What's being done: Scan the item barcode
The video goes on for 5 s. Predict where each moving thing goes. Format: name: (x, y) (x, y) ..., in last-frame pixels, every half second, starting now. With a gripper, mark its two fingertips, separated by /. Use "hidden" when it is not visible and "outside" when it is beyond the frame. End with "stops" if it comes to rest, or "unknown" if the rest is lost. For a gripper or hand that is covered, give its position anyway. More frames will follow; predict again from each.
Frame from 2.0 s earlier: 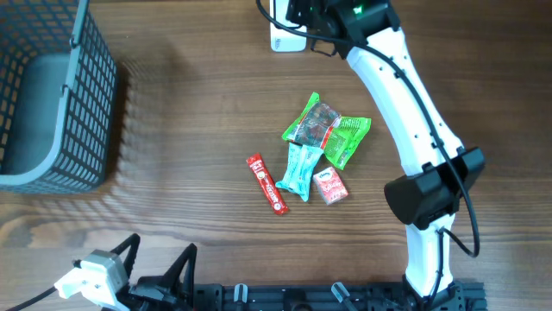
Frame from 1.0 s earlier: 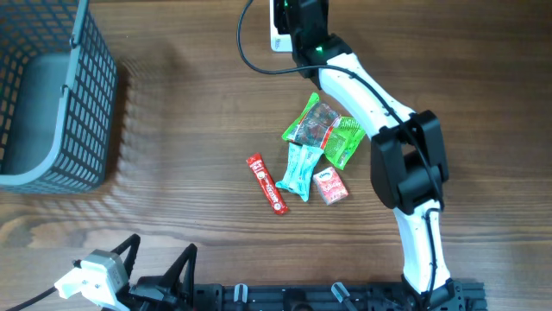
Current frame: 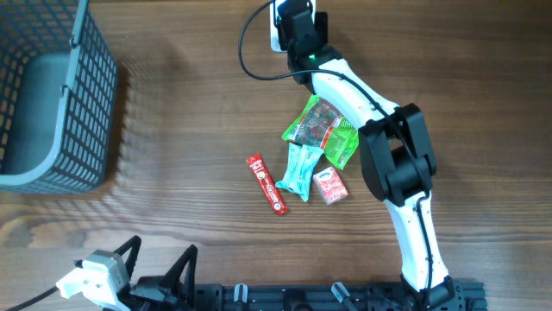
white bottle with green cap: hidden (386, 22) hidden hidden (527, 111) hidden hidden hidden hidden (528, 110) (528, 110)
robot's left gripper: (143, 235)/(193, 245) (143, 236)/(193, 245) (143, 236)/(193, 245) (143, 236)/(193, 245) (143, 236)/(193, 245) (143, 236)/(193, 245) (140, 235)/(191, 243) (79, 216)/(140, 213) outside/(63, 233) outside/(69, 234) outside/(92, 253)
robot's right gripper: (290, 18)/(316, 16) (335, 20)/(360, 19) (453, 61)/(476, 71) (514, 92)/(527, 114) (510, 94)/(525, 129) (523, 23)/(543, 68) (358, 29)/(401, 51) (313, 55)/(360, 68) (314, 97)/(356, 108) (296, 118)/(339, 127) (297, 116)/(336, 97)

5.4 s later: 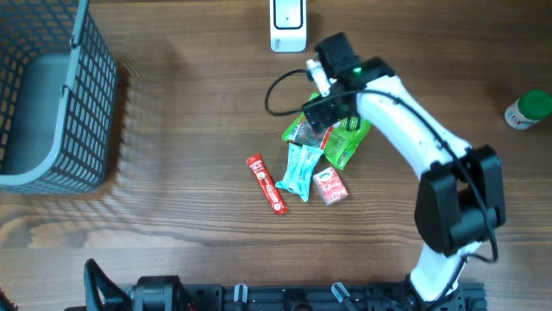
green snack bag: (327, 130) (327, 130) (327, 130) (327, 134) (321, 119) (311, 90) (285, 88) (287, 81) (299, 24) (313, 11) (312, 24)
robot's left gripper: outside/(87, 253) outside/(86, 252) outside/(86, 252) outside/(86, 252) outside/(87, 250) outside/(89, 248) outside/(85, 253) outside/(85, 253) outside/(88, 249) outside/(97, 238) (31, 208)/(118, 200)
robot's right gripper: (315, 121)/(349, 101) (310, 139)/(338, 120) (311, 135)/(336, 117) (320, 146)/(339, 131) (323, 130)/(324, 129) (318, 89)/(319, 89) (299, 95)/(300, 95) (298, 95)/(299, 95) (297, 8)/(297, 8) (338, 1)/(338, 0) (320, 22)/(320, 22)

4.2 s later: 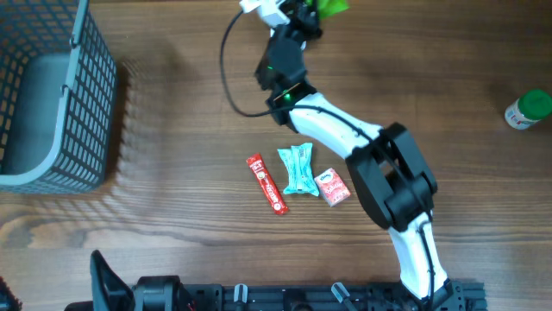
green snack bag: (314, 3) (313, 17) (312, 27) (310, 30) (300, 28) (368, 26) (469, 31) (508, 73) (497, 96) (487, 106) (487, 106)
robot's left gripper: outside/(93, 244) (20, 220)/(111, 212) (31, 208)/(118, 200) (31, 208)/(118, 200) (31, 208)/(118, 200) (25, 211)/(115, 202) (25, 211)/(115, 202) (34, 207)/(120, 199) (36, 206)/(121, 199) (41, 204)/(125, 198) (61, 199)/(142, 200)
robot's right gripper: outside (327, 6)/(327, 5) (319, 28)/(319, 28) (317, 30)/(317, 30) (306, 30)/(306, 30) outside (468, 43)/(468, 42) (527, 83)/(528, 83) (486, 102)/(493, 107) (456, 77)/(484, 106) (324, 82)/(366, 97)

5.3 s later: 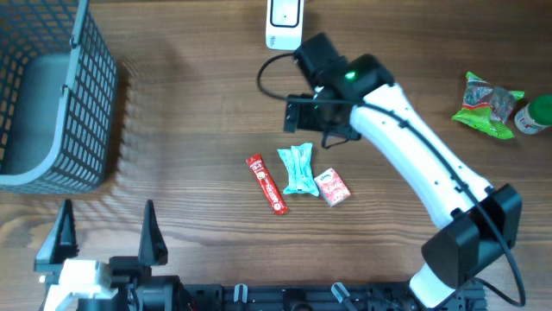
teal packet: (298, 170) (298, 170) (298, 170) (298, 170) (297, 170) (291, 166) (281, 151) hidden (276, 175) stops
robot's left gripper: (73, 196)/(147, 198) (117, 180)/(172, 180) (128, 187)/(180, 187) (131, 191)/(182, 190) stops
robot's right gripper: (292, 125)/(337, 130) (278, 173)/(316, 171) (278, 165)/(310, 161) (273, 180)/(297, 174) (284, 176)/(300, 171) (299, 177)/(300, 177) (277, 168)/(293, 146) (270, 151)/(271, 150) (273, 158)/(274, 158) (270, 158)/(270, 158) (276, 179)/(276, 179)

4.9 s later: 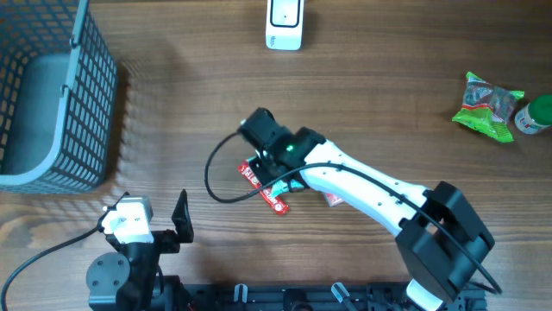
red stick sachet: (263, 188) (258, 190) (255, 192) (254, 193) (254, 194) (254, 195) stops
robot's right gripper: (269, 168)/(270, 168) (270, 190)/(271, 190) (264, 176)/(265, 176) (263, 186)/(263, 185) (258, 183)/(259, 183) (256, 203)/(258, 202) (297, 200)/(297, 200) (267, 178)/(308, 182) (261, 179)/(288, 213) (264, 166)/(276, 203) (286, 180)/(288, 187)

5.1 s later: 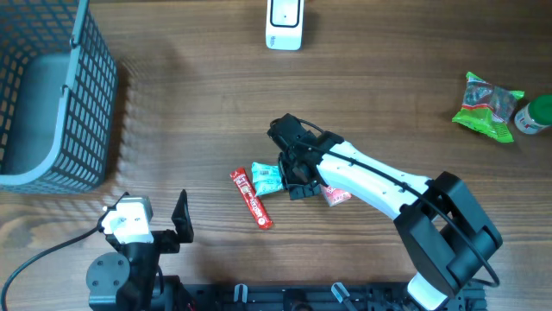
teal packet: (277, 177) (280, 174) (282, 158) (287, 132) (310, 131) (359, 121) (349, 135) (309, 155) (287, 145) (277, 149) (267, 153)
robot's right gripper: (289, 182)/(289, 183) (290, 168)/(299, 191) (291, 171)/(292, 172) (295, 128)/(297, 129) (308, 140)/(310, 140) (364, 122)/(367, 122) (348, 132)/(349, 131) (307, 155)/(309, 154) (293, 138)/(297, 136) (259, 162)/(294, 151) (276, 158)/(276, 158)

